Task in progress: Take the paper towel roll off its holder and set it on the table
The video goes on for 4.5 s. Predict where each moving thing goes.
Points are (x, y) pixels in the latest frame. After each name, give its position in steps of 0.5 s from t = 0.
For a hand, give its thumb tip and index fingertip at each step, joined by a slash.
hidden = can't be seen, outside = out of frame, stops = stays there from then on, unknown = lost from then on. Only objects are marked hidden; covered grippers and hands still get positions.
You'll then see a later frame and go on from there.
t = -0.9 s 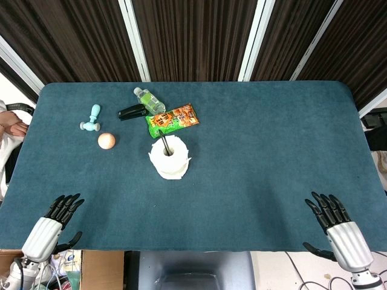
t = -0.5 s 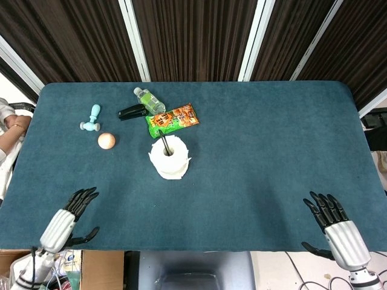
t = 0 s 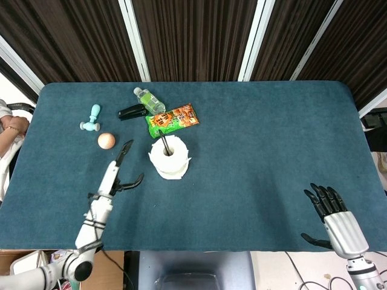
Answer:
white paper towel roll: (170, 157) (170, 157) (174, 155) (174, 153) (174, 138) (144, 109) (125, 124) (135, 158) (134, 160) (133, 160)
black wire towel holder: (169, 155) (169, 155) (173, 154) (174, 151) (178, 152) stops
left robot hand: (143, 174)/(132, 140) (160, 170)/(150, 141) (170, 167)/(159, 138) (173, 163)/(162, 137) (172, 152)/(160, 123) (144, 132)/(123, 92) (125, 144)/(107, 108) (135, 172)/(125, 144) (135, 172)/(125, 144) (85, 201)/(81, 168)
right robot hand: (301, 234)/(304, 190) (304, 233)/(308, 189) (307, 233)/(313, 189) (309, 234)/(316, 188) (309, 235)/(316, 190) (310, 237)/(316, 191) (308, 239)/(313, 193) (308, 239)/(313, 193) (308, 240)/(312, 194) (301, 237)/(304, 193)

